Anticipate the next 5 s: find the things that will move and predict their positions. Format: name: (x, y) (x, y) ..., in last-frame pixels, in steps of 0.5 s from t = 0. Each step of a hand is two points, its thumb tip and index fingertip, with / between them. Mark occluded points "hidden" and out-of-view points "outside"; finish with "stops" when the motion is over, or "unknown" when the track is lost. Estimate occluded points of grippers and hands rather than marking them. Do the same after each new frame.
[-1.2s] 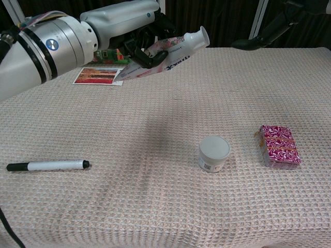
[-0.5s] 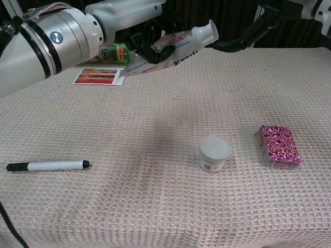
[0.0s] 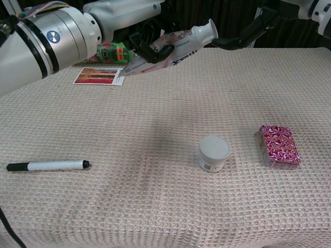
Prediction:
white and pink toothpaste tube: (169, 49) (169, 49) (165, 50) (164, 52) (164, 52) (160, 52) (157, 52) (154, 53) (142, 65) (138, 89) (140, 99)
left robot hand: (172, 48)/(179, 28) (173, 49)/(179, 29) (169, 48)/(176, 28) (169, 50)/(177, 29) (167, 50)/(175, 29) (164, 48)/(170, 28) (161, 47)/(167, 28) (158, 47)/(164, 28) (145, 61)/(152, 46) (131, 82)/(143, 68) outside
right robot hand: (213, 42)/(204, 17) (212, 43)/(203, 17) (207, 38)/(200, 13) (204, 33)/(200, 7) (207, 34)/(205, 12) (209, 37)/(208, 25) (214, 40)/(211, 27) (216, 47)/(211, 33) (263, 35)/(258, 16) outside outside

